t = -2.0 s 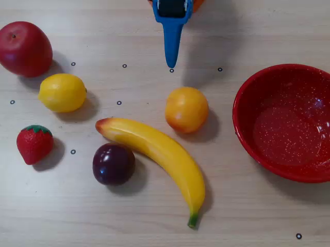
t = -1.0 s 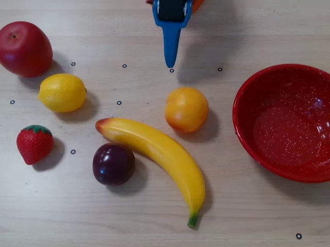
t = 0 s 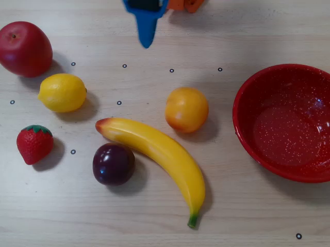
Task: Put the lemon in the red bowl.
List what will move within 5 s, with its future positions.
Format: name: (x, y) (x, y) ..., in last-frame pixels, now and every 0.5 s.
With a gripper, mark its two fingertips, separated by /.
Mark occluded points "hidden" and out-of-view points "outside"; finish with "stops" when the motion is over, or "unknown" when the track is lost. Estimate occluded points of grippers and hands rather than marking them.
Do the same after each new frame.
blue robot gripper: (146, 47)/(147, 45) (119, 69)/(123, 60) (93, 97)/(98, 64) (61, 111)/(73, 60) (37, 105)/(57, 52) (45, 118)/(63, 61) (55, 128)/(71, 68) (56, 134)/(70, 76) (52, 139)/(65, 79) stops

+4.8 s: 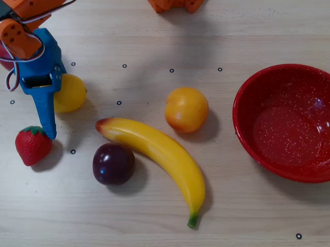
yellow lemon: (62, 93) (62, 93) (63, 93) (65, 89) (60, 74) (90, 63) (179, 67) (268, 70) (305, 89) (303, 125) (294, 147)
blue robot gripper: (53, 138)/(65, 79) (56, 135)/(67, 78) (60, 130)/(68, 77) (64, 119)/(67, 75) (55, 104)/(60, 62) (84, 94)/(86, 53) (181, 98)/(166, 60) (279, 101)/(246, 68) (323, 116)/(280, 89) (324, 125)/(282, 104) (295, 108)/(275, 98)

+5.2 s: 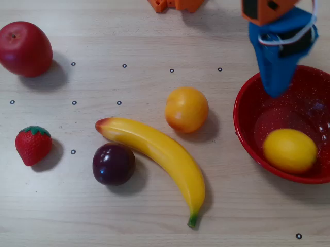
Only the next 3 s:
yellow lemon: (290, 151) (316, 129) (321, 127) (322, 129) stops
blue robot gripper: (276, 96)/(271, 93) (207, 61)/(206, 58) (170, 54)/(170, 51) (164, 67)/(164, 63) (164, 71)/(165, 66) (165, 67)/(165, 63) (165, 67)/(166, 63)

